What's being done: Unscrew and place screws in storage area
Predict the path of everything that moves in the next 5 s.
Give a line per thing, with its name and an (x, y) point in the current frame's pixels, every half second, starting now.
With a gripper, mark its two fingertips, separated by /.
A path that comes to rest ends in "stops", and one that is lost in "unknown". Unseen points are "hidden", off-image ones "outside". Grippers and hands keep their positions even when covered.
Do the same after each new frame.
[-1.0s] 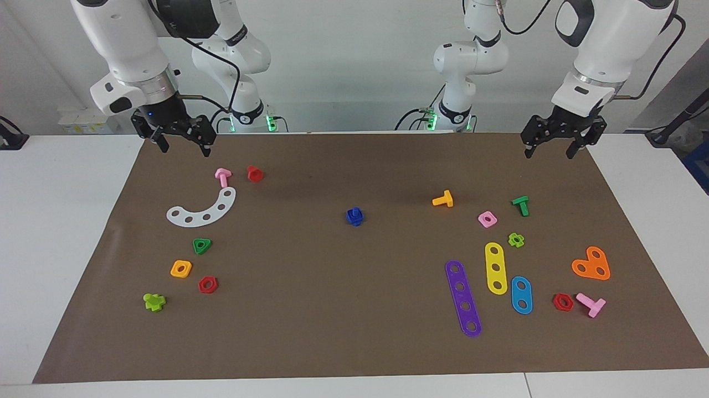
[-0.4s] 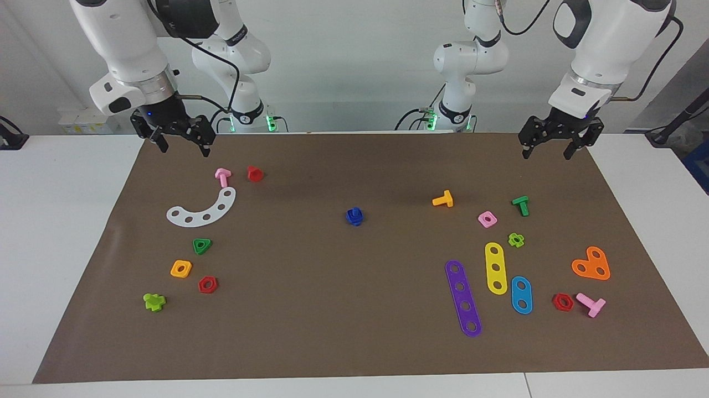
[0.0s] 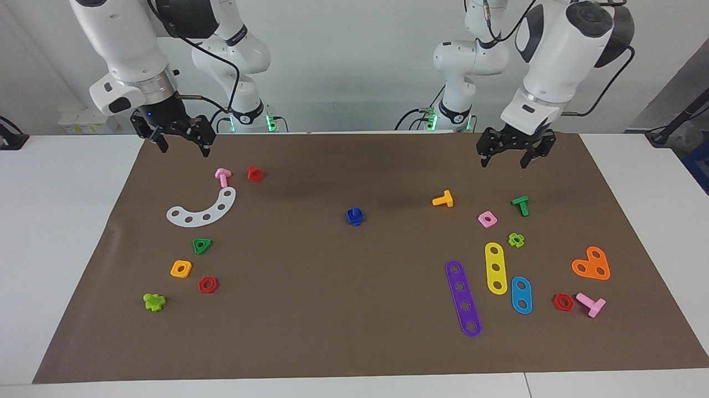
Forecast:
blue square nut: (354, 216) (354, 216) (354, 216) (354, 216) (356, 215) (357, 213) (362, 214) (405, 220) (430, 224) (454, 230) (449, 233)
robot's left gripper: (486, 164)/(522, 165) (397, 194)/(428, 191) (355, 211)/(382, 207) (344, 218)/(366, 214) (347, 217)/(362, 214) (348, 217)/(362, 214) (352, 214)/(366, 210) (400, 221)/(414, 216) (451, 228)/(467, 227) (447, 227)/(464, 227) (457, 225)/(487, 225)
robot's right gripper: (166, 149)/(205, 154) (166, 149)/(205, 154) (166, 149)/(205, 154) (166, 149)/(205, 154) (166, 149)/(205, 154) (166, 149)/(205, 154) (166, 149)/(205, 153) (170, 157)/(208, 161) (234, 174)/(269, 176) (316, 196)/(346, 199) (337, 206)/(366, 208)

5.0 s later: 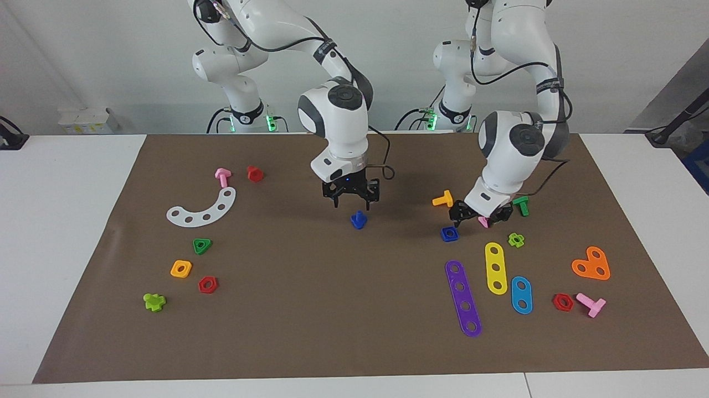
blue screw: (359, 220) (359, 220) (359, 220) (359, 220) (359, 221) (320, 231) (272, 247) (241, 248) (233, 247) stops
robot's left gripper: (456, 225)/(487, 225) (515, 206)/(548, 210) (542, 165)/(578, 167) (540, 152)/(576, 153) (540, 148)/(576, 149) (539, 146)/(576, 148) stops
robot's right gripper: (337, 206)/(366, 208) (345, 214)/(371, 217) (350, 219)/(373, 220) (353, 220)/(370, 221) (358, 221)/(364, 221) (316, 227)/(322, 228) (264, 247)/(270, 248) (237, 246)/(243, 247) (224, 245)/(230, 246) (212, 241)/(234, 244) (187, 191)/(221, 198)

